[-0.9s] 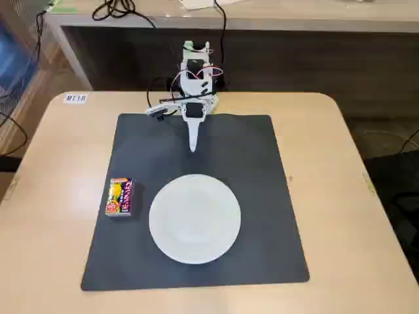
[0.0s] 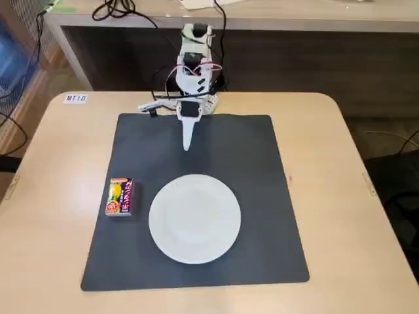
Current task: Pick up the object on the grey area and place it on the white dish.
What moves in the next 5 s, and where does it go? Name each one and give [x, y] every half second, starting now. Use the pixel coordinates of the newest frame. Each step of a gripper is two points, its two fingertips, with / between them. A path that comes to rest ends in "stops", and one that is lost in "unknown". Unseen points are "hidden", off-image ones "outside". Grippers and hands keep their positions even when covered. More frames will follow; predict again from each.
white robot gripper: [186, 150]/[187, 148] [169, 167]/[170, 165] [152, 183]/[154, 181] [142, 179]/[146, 178] [131, 180]/[136, 180] [121, 186]/[131, 185] [99, 192]/[132, 189] [103, 192]/[141, 187] [101, 190]/[139, 185] [106, 190]/[140, 184] [108, 188]/[137, 184]

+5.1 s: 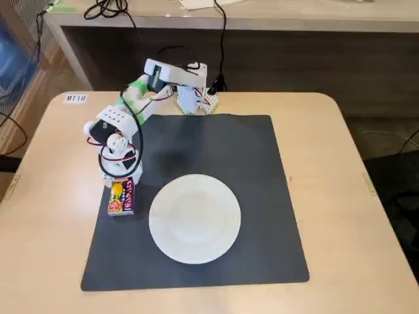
colourful candy box: [122, 196] [126, 195] [130, 194] [142, 199] [192, 207] [198, 209] stops
white robot gripper: [108, 188]/[136, 184] [113, 187]/[139, 183] [117, 187]/[142, 183] [128, 191]/[153, 184] [176, 202]/[198, 190] [180, 210]/[200, 192] [191, 201]/[197, 187] [214, 132]/[214, 127] [198, 145]/[199, 142] [191, 151]/[192, 149] [190, 151]/[191, 149]

